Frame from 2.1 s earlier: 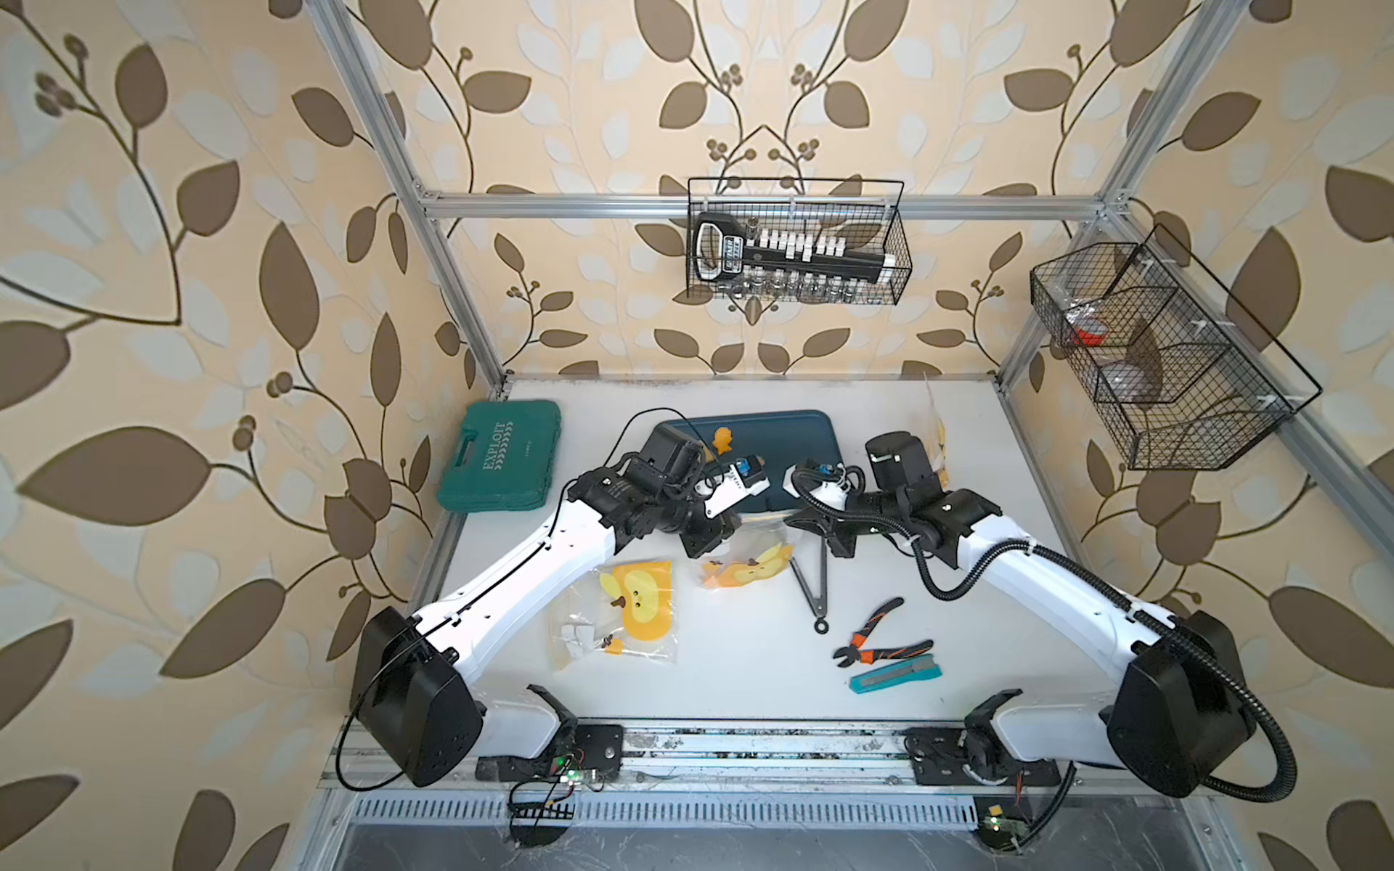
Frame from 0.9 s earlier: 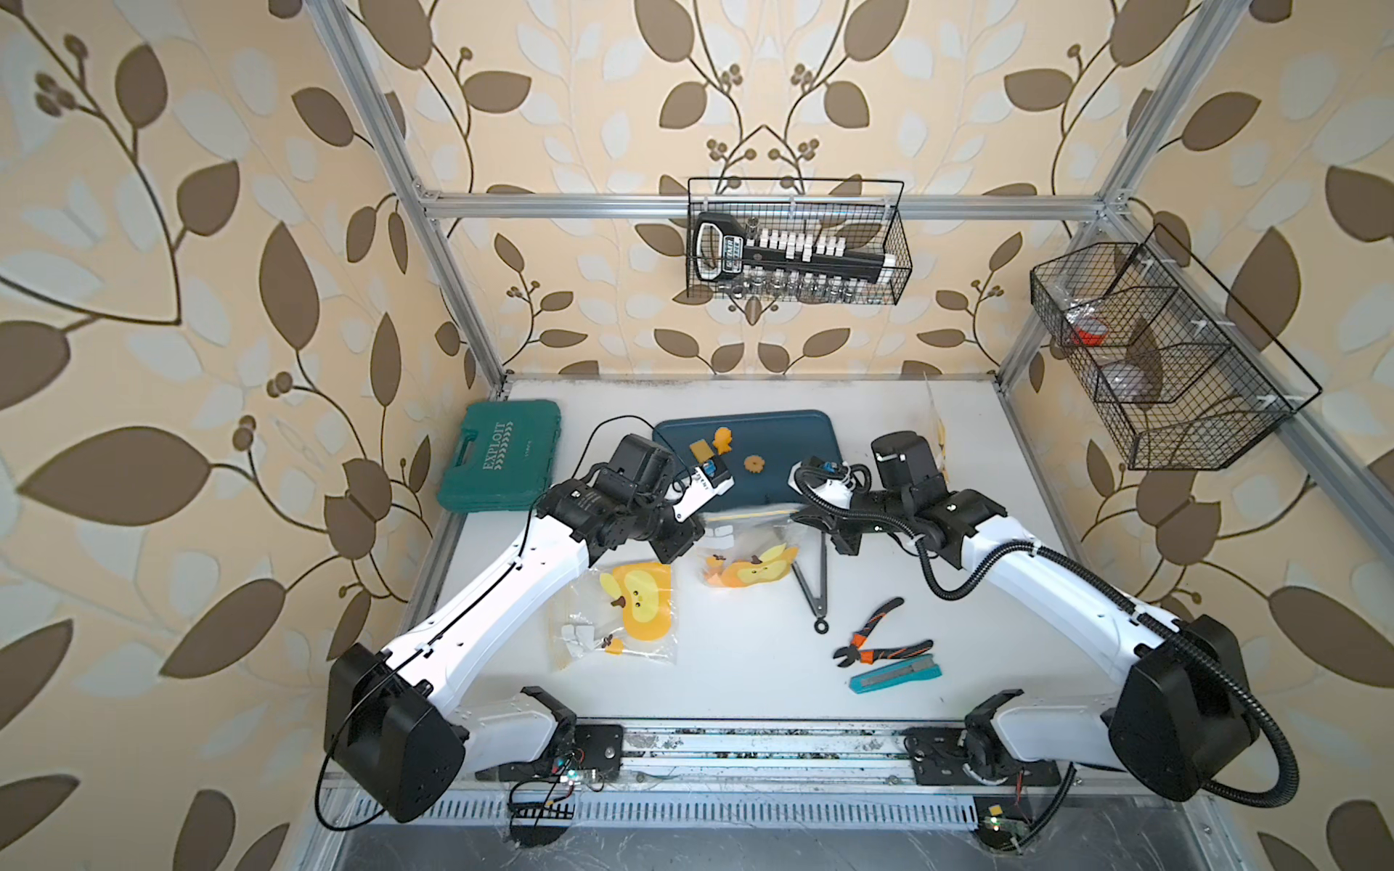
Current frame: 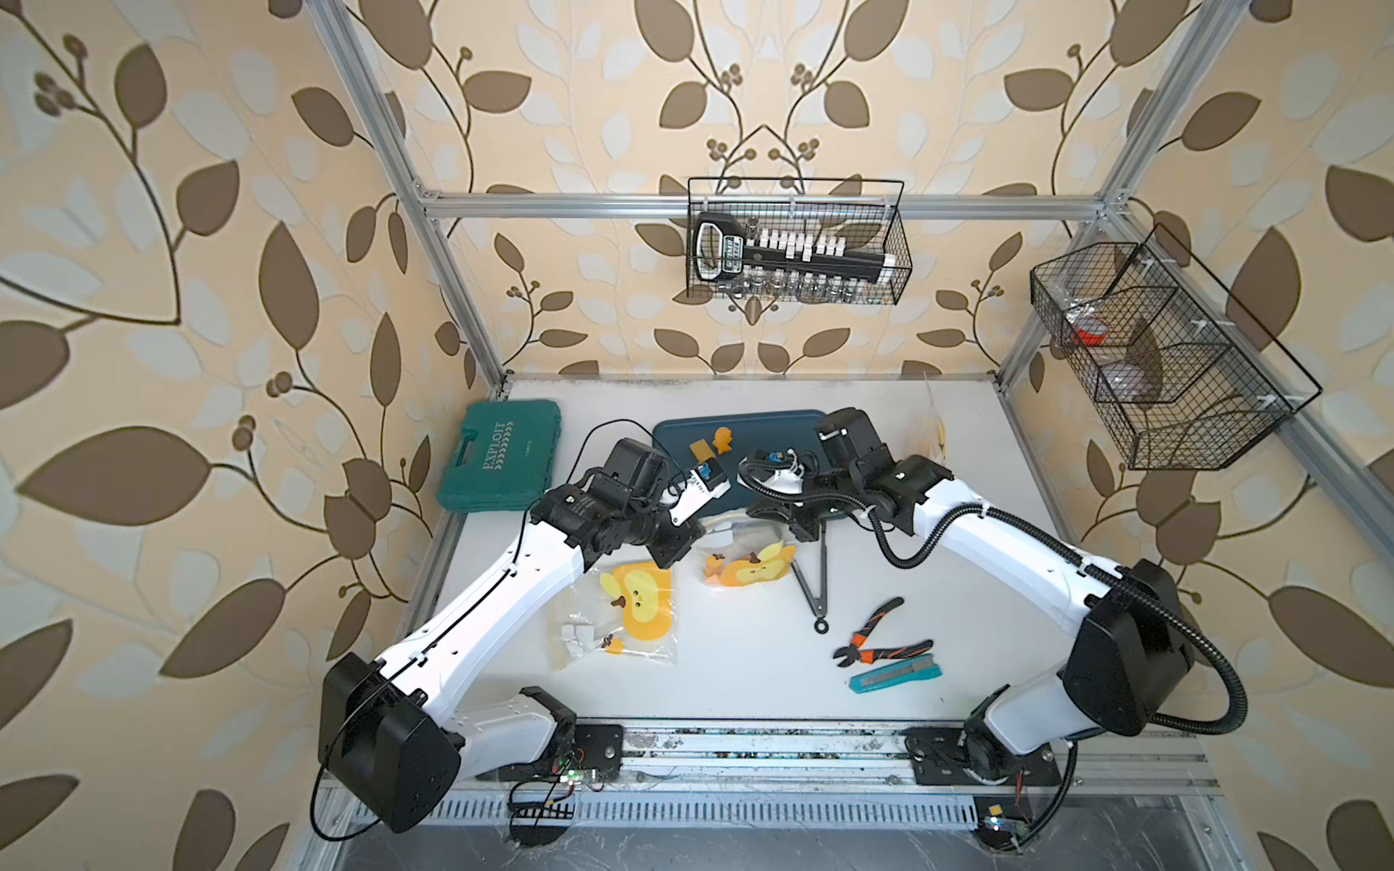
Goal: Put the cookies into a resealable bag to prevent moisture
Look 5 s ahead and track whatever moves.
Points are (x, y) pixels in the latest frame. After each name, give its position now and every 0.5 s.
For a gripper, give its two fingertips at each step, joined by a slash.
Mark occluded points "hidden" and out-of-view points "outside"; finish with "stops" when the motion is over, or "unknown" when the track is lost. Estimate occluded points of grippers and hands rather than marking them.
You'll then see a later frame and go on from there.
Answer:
clear zip bag with yellow duck print: (749, 549) (782, 451) (893, 446) (902, 451) hidden (900, 444) stops
clear zip bag with yellow duck print: (616, 610) (616, 610) (616, 610) (616, 610) (616, 610) (616, 610) (630, 606) (710, 588) (734, 594) stops
robot's left gripper: (697, 526)/(700, 532) (636, 468)/(694, 476) (638, 497)/(695, 492) (614, 519)/(672, 510) (559, 570)/(613, 541) (547, 579)/(594, 539) (554, 572)/(599, 533) (603, 568)/(643, 547) (643, 594)/(647, 591) (658, 616)/(664, 613) (671, 607)/(692, 591)
robot's right gripper: (749, 513)/(749, 512) (795, 404)/(796, 404) (881, 384)/(882, 384) (894, 400)/(927, 405) (732, 498)/(761, 485) (673, 604)/(692, 598) (664, 614)/(672, 612) (759, 593)/(760, 593) (787, 597)/(788, 596) stops

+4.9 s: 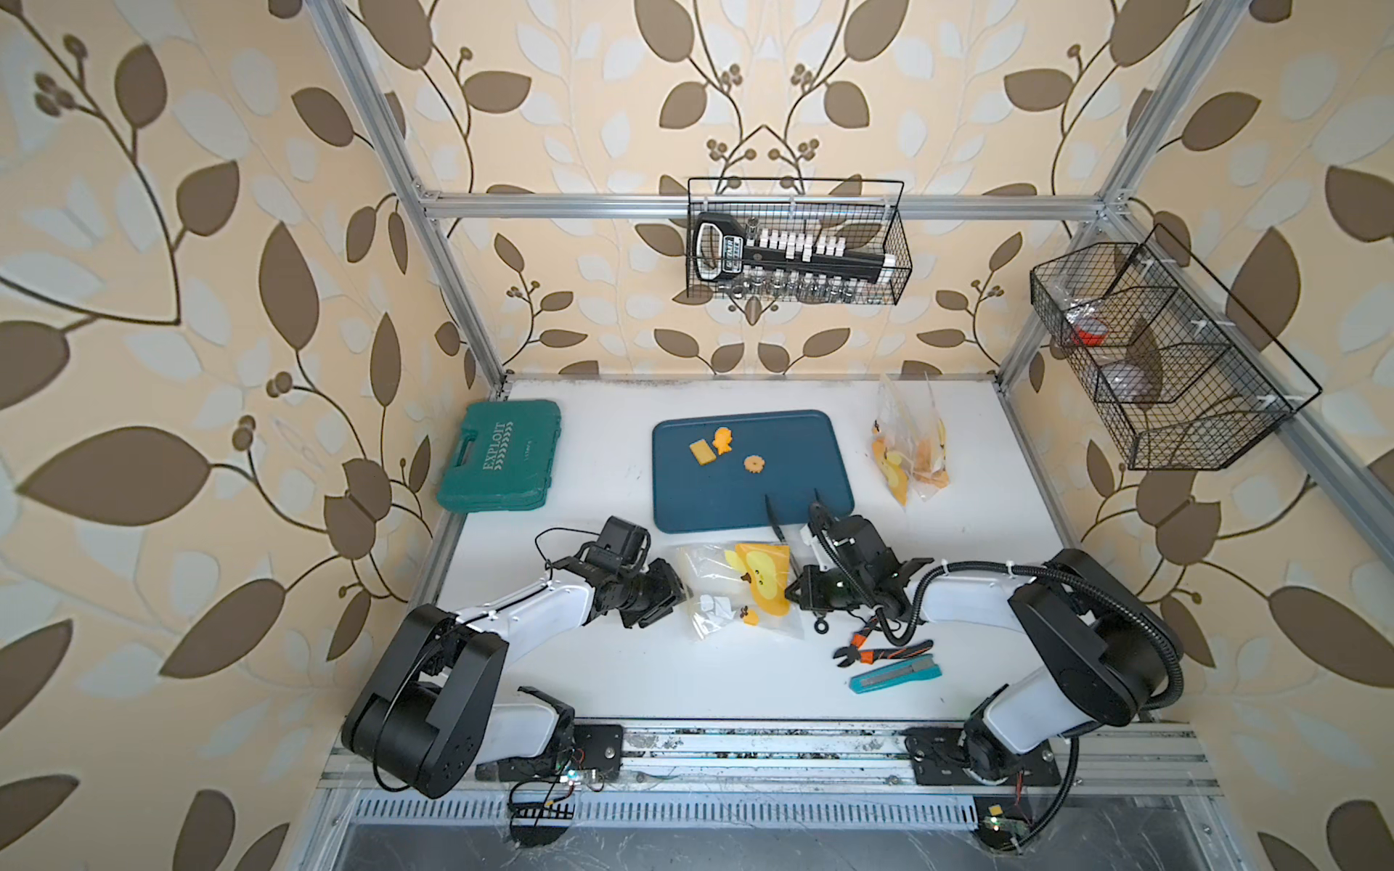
clear zip bag with yellow duck print: (897, 444) (893, 444) (882, 446) (836, 475) (836, 475) (836, 475) (836, 475) (836, 475) (841, 473) (869, 457) (924, 475)
clear zip bag with yellow duck print: (740, 590) (743, 579) (743, 568) (745, 560) (726, 538) (647, 512) (579, 521) (612, 544) stops
robot's left gripper: (672, 607)/(690, 594) (680, 587)/(706, 564) (700, 556)/(710, 542) (708, 545)/(709, 543) (708, 544)/(709, 544) (634, 471)/(635, 471) (572, 489)/(573, 489) (597, 501)/(598, 501) (599, 501)/(599, 501) (604, 506)/(604, 506) (615, 510)/(615, 510)
robot's right gripper: (787, 595)/(788, 595) (785, 594)/(786, 594) (778, 598)/(779, 598) (774, 592)/(774, 592) (772, 587)/(774, 588) (796, 521)/(839, 525) (809, 524)/(859, 512) (803, 513)/(847, 491) (834, 472)/(837, 471) (876, 467)/(876, 468) (952, 481)/(953, 482)

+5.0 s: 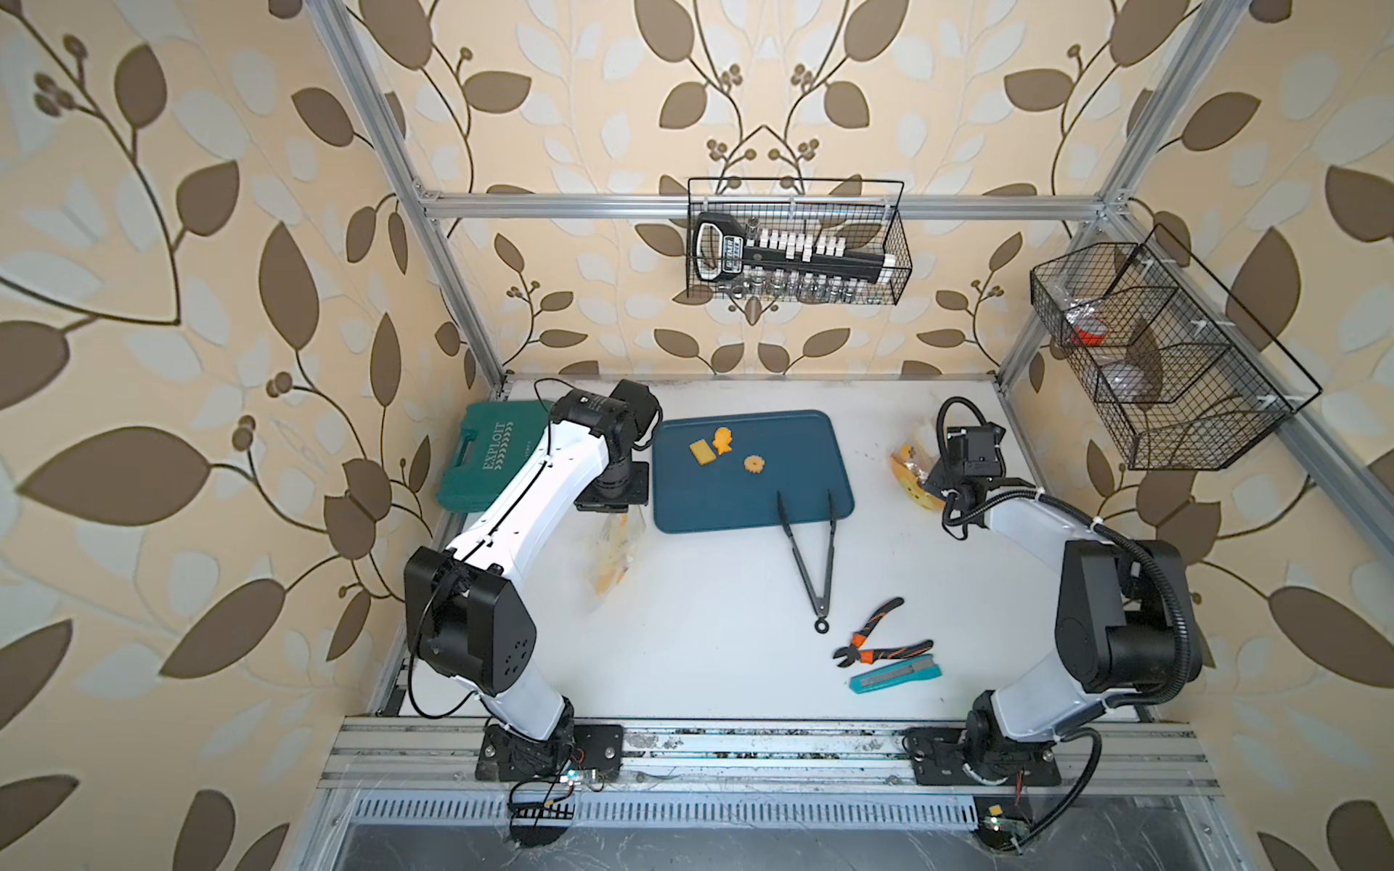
clear zip bag with yellow duck print: (616, 553) (616, 559) (620, 563) (635, 550) (644, 534) (634, 531) (619, 531) stops
black kitchen tongs: (815, 562) (815, 562) (815, 562) (815, 562) (815, 562) (815, 562) (815, 562) (815, 562) (813, 561) (824, 557) (821, 533)
robot's left gripper: (615, 510)/(615, 510) (616, 518)/(617, 518) (628, 522)/(629, 522) (654, 517)/(654, 517) (657, 501)/(658, 501) (634, 494)/(635, 494) stops
robot's right gripper: (952, 481)/(953, 482) (899, 450)/(899, 450) (868, 446)/(914, 455) (795, 561)/(846, 559) (792, 571)/(839, 570) (801, 570)/(832, 567) (808, 555)/(846, 550) (794, 575)/(841, 567) (796, 569)/(828, 565) (809, 566)/(828, 563) (806, 545)/(824, 540)

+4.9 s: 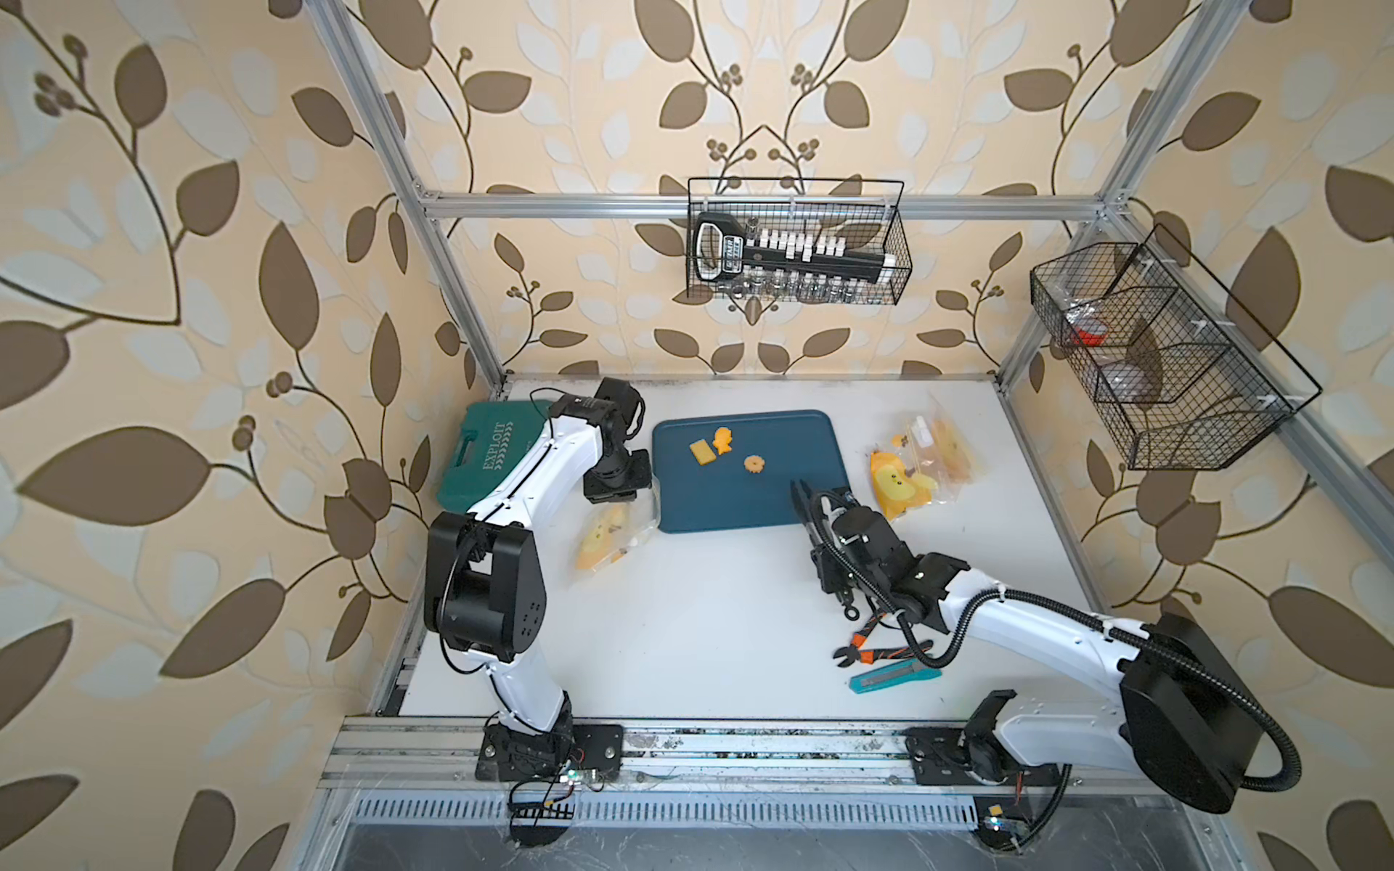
clear zip bag with yellow duck print: (616, 527) (616, 503) (584, 481) (602, 490) (615, 496) (625, 498) stops
black kitchen tongs: (826, 547) (810, 496) (791, 473) (791, 475) (780, 480) (761, 485) (742, 490) (728, 496) (772, 474) (763, 462) (760, 460)
round cookie: (754, 464) (754, 464) (754, 464) (758, 461) (745, 459) (718, 458) (690, 457) (640, 504) (620, 518) stops
robot's left gripper: (631, 498)/(631, 498) (612, 463)/(612, 463) (559, 451)/(560, 451) (617, 461)/(618, 461) (641, 471)/(641, 471) (653, 474)/(654, 474) (662, 477)/(662, 477) (662, 478)/(663, 478) (655, 478)/(655, 478) stops
robot's right gripper: (813, 555)/(831, 551) (800, 514)/(819, 507) (779, 501)/(803, 490) (780, 507)/(803, 497) (783, 500)/(797, 494) (772, 495)/(784, 487) (731, 508)/(742, 499) (723, 520)/(739, 504) (772, 489)/(794, 481) (751, 480)/(773, 472) (748, 480)/(765, 473)

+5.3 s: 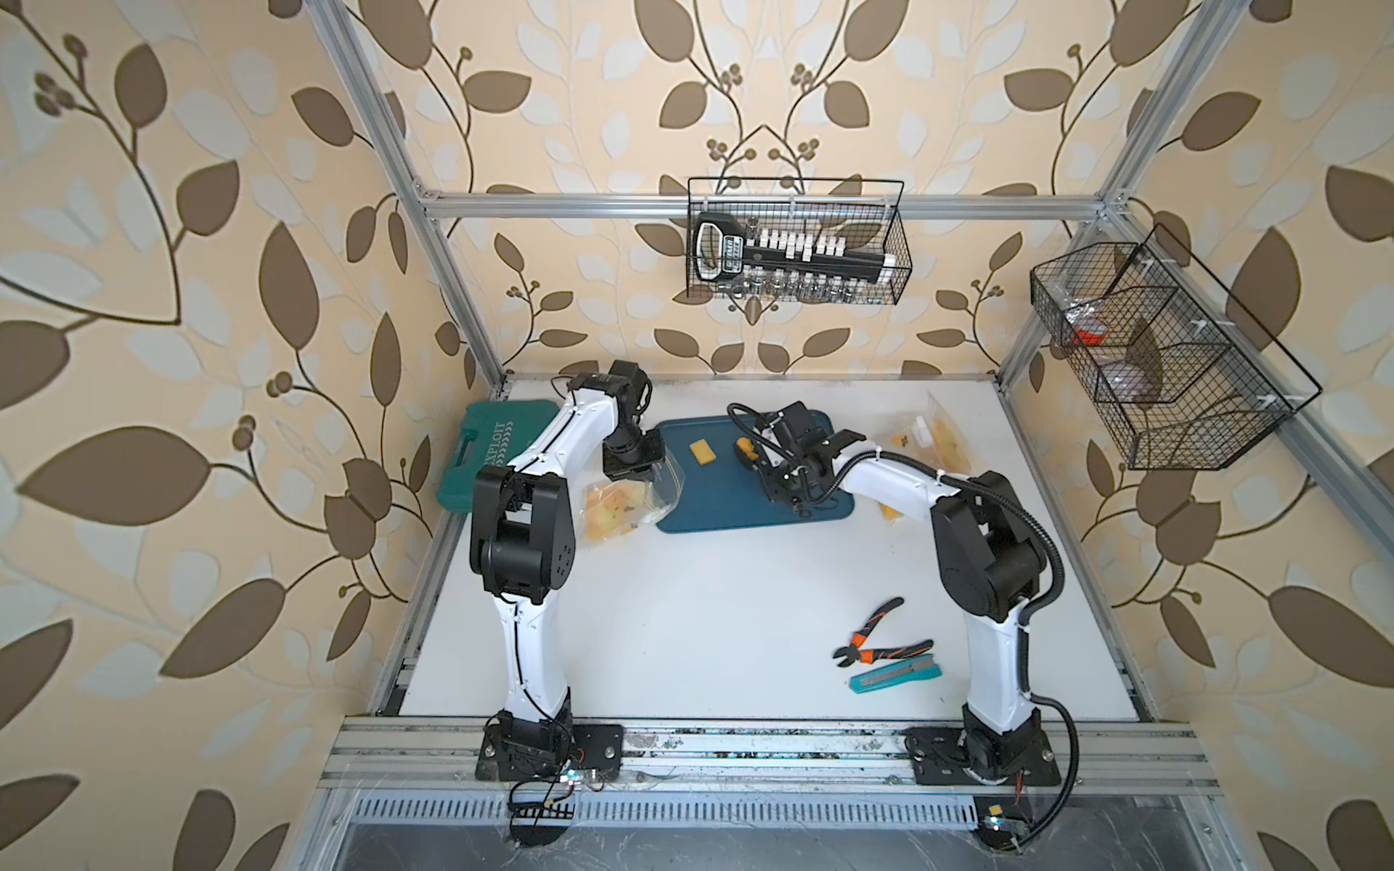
clear zip bag with yellow duck print: (632, 501) (633, 501) (636, 501) (633, 497) (632, 494) (633, 494) (635, 494) (640, 491) (662, 481) (699, 503) (742, 564)
black kitchen tongs: (773, 470) (761, 474) (721, 496) (729, 477) (734, 467) (748, 468) (746, 481) (753, 505) (805, 549) stops
round cookie: (616, 518) (616, 518) (614, 518) (610, 517) (608, 516) (608, 516) (609, 516) (616, 516) (648, 516) (687, 540) (751, 607)
orange fish-shaped cookie: (745, 446) (721, 450) (673, 514) (642, 510) (621, 507) (621, 507) (621, 508) (626, 510) (650, 511) (689, 535) (753, 603)
square cookie: (704, 451) (704, 451) (704, 451) (704, 451) (704, 451) (714, 433) (683, 464) (649, 500) (652, 507) (689, 533) (751, 601)
robot's left gripper: (651, 479)/(651, 479) (655, 479)/(656, 479) (656, 479)/(656, 479) (647, 477)/(648, 477) (641, 472)/(642, 471) (644, 472)/(644, 472) (646, 472)/(646, 472) (646, 472)/(646, 472) (646, 452)/(646, 452) (705, 478)/(706, 478) (720, 519)/(720, 519)
robot's right gripper: (764, 487)/(776, 482) (743, 491)/(753, 485) (717, 512)/(732, 500) (739, 495)/(761, 484) (727, 492)/(744, 482) (752, 492)/(763, 486) (713, 511)/(726, 501) (751, 512)/(772, 503) (793, 556)/(826, 553) (803, 527)/(850, 526) (789, 538)/(826, 529)

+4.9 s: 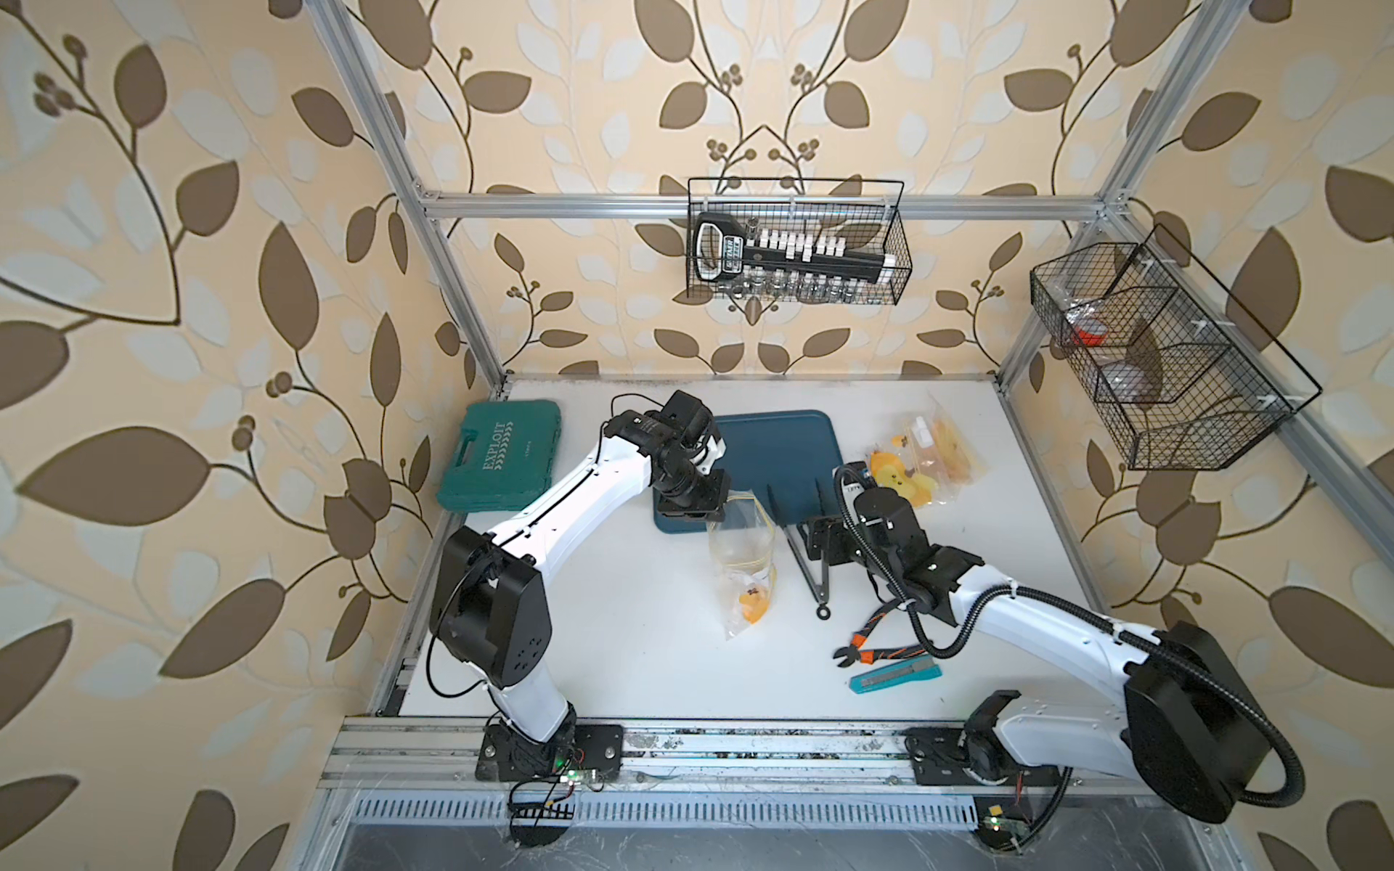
clear zip bag with yellow duck print: (743, 564) (740, 562) (739, 565) (737, 564) (734, 565) (715, 563) (698, 557) (717, 557) (736, 557) stops
round cookie: (752, 608) (747, 605) (744, 605) (741, 604) (739, 603) (715, 595) (690, 585) (706, 589) (721, 592) stops
orange fish-shaped cookie: (754, 603) (749, 601) (746, 601) (743, 601) (742, 601) (719, 592) (693, 581) (710, 584) (728, 588) stops
square cookie: (752, 601) (747, 599) (742, 597) (739, 597) (736, 597) (713, 590) (690, 581) (704, 586) (719, 590) stops
robot's left gripper: (722, 518)/(722, 518) (691, 515)/(725, 515) (692, 529)/(744, 540) (672, 545)/(728, 562) (684, 570)/(716, 573) (697, 563)/(698, 563) (693, 539)/(694, 540) stops
robot's right gripper: (798, 525)/(840, 518) (771, 575)/(791, 568) (759, 590)/(776, 586) (744, 583)/(759, 583) (744, 584)/(759, 584) (747, 582)/(762, 581) (757, 558)/(780, 554) (814, 500)/(848, 497) (785, 524)/(799, 491) (768, 532)/(768, 510) (772, 529)/(772, 520)

